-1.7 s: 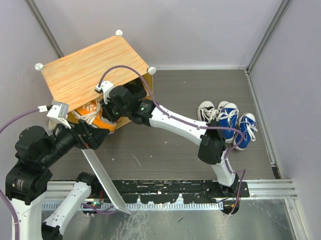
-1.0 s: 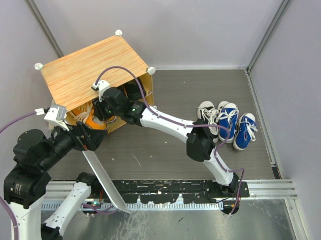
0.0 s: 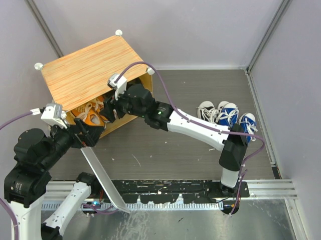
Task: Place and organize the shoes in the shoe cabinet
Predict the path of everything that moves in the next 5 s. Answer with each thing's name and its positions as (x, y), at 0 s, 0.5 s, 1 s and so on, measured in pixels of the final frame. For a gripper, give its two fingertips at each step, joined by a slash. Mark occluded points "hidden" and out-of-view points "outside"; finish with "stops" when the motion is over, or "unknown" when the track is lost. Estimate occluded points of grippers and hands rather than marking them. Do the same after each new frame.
robot's left gripper: (85, 126)/(103, 126) (84, 126)/(102, 125) (85, 126)/(103, 125) (85, 126)/(103, 125) (85, 126)/(103, 125) (85, 126)/(103, 125) (86, 125)/(104, 123) (86, 125)/(104, 124) (85, 126)/(103, 124) (80, 127)/(98, 126) (77, 128)/(96, 126)
robot's right gripper: (100, 113)/(109, 103) (104, 123)/(111, 114) (107, 116)/(108, 115) (107, 110)/(108, 110) (105, 108)/(106, 107) (105, 113)/(114, 106) (106, 121)/(112, 111) (98, 133)/(103, 122) (98, 129)/(102, 122) (94, 128)/(99, 120) (93, 122)/(94, 121)

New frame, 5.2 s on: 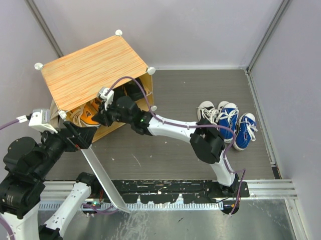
orange sneaker: (83, 115) (81, 112) (78, 108) stops
blue sneaker: (228, 122) (228, 122) (228, 122) (228, 122) (228, 122) (228, 122) (227, 122) (229, 120) (188, 123) (157, 139) (151, 145)
robot's left gripper: (77, 128)/(95, 126) (77, 128)/(95, 126) (78, 127)/(96, 126) (80, 127)/(98, 125) (83, 125)/(101, 123) (101, 121)/(116, 122) (106, 123)/(120, 127) (105, 123)/(119, 127) (106, 122)/(120, 125) (105, 122)/(120, 124) (109, 125)/(123, 128)
robot's right gripper: (93, 117)/(93, 117) (90, 115)/(91, 114) (85, 112)/(86, 111) (89, 119)/(94, 113) (112, 119)/(120, 112) (205, 106)/(223, 110) (219, 121)/(234, 130) (229, 128)/(231, 128) (195, 125)/(198, 125) (152, 146)/(163, 143) (187, 125)/(204, 127)

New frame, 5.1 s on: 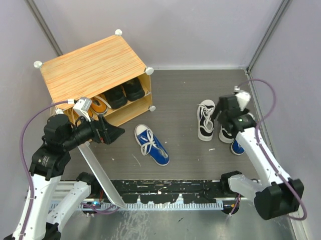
blue sneaker: (243, 134) (243, 134) (244, 134) (237, 134) (225, 134) (213, 134) (213, 133) (214, 132) (212, 128) (191, 117) (169, 133)
black sneaker with white laces: (206, 121) (206, 121) (206, 121) (203, 120) (190, 122) (171, 125) stops
black sneaker with white laces: (228, 122) (228, 122) (231, 121) (223, 122) (209, 126) (195, 130) stops
robot's left gripper: (111, 125)/(124, 129) (119, 128)/(131, 133) (120, 129)/(131, 134) (119, 131)/(131, 135) (118, 131)/(132, 135) (119, 132)/(132, 135) (118, 132)/(132, 136) (118, 132)/(131, 136) (116, 133)/(130, 136) (112, 130)/(127, 133) (110, 131)/(124, 135)
robot's right gripper: (216, 116)/(232, 122) (235, 124)/(246, 135) (237, 129)/(244, 137) (237, 132)/(238, 132) (207, 133)/(208, 133) (201, 130)/(211, 134) (206, 125)/(216, 129) (206, 131)/(212, 133) (215, 125)/(216, 126) (184, 116)/(185, 115) (163, 135)/(164, 134)

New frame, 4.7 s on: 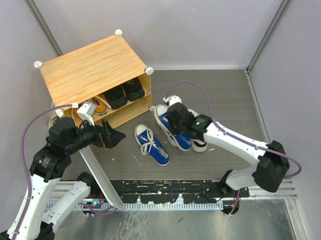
blue sneaker: (151, 145) (152, 145) (137, 155) (129, 161) (129, 161) (129, 161) (129, 161) (129, 161) (129, 161) (133, 156) (138, 152)
blue sneaker: (173, 128) (165, 137) (148, 145) (141, 149) (141, 149) (142, 148) (145, 141) (147, 138) stops
robot's right gripper: (170, 128)/(171, 127) (160, 138)/(161, 137) (146, 145)/(147, 145) (134, 154)/(141, 147) (138, 154)/(148, 144) (148, 153)/(148, 153) (152, 145)/(152, 145) (141, 154)/(147, 145) (139, 165)/(143, 158) (144, 156)/(144, 156) (150, 152)/(153, 150)

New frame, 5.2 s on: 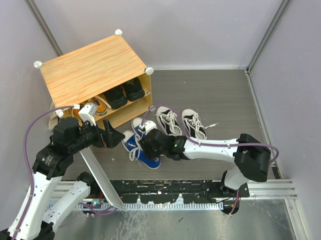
blue sneaker: (140, 149) (140, 149) (140, 149) (140, 149) (140, 149) (140, 149) (140, 149) (140, 149) (144, 150) (138, 127) (130, 122)
blue sneaker: (148, 137) (148, 137) (148, 137) (148, 137) (148, 137) (148, 137) (148, 137) (148, 137) (152, 137) (148, 117) (140, 112)
robot's right gripper: (144, 154)/(153, 148) (146, 156)/(155, 147) (148, 156)/(157, 147) (148, 153)/(156, 145) (152, 150)/(162, 140) (152, 153)/(160, 142) (150, 155)/(158, 146) (150, 154)/(155, 149) (155, 150)/(156, 149) (148, 130)/(149, 129) (138, 122)/(139, 121)

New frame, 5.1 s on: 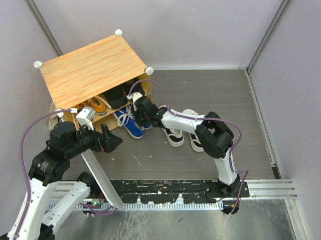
blue sneaker: (138, 111) (137, 111) (137, 111) (138, 110) (137, 107) (135, 101) (136, 99) stops
robot's right gripper: (136, 121)/(139, 119) (132, 119)/(142, 113) (139, 126)/(149, 118) (143, 123)/(144, 123) (147, 113)/(148, 112) (143, 106)/(144, 105) (142, 103)/(143, 102) (138, 104)/(148, 99) (138, 124)/(147, 116) (133, 139)/(141, 131) (138, 131)/(139, 130)

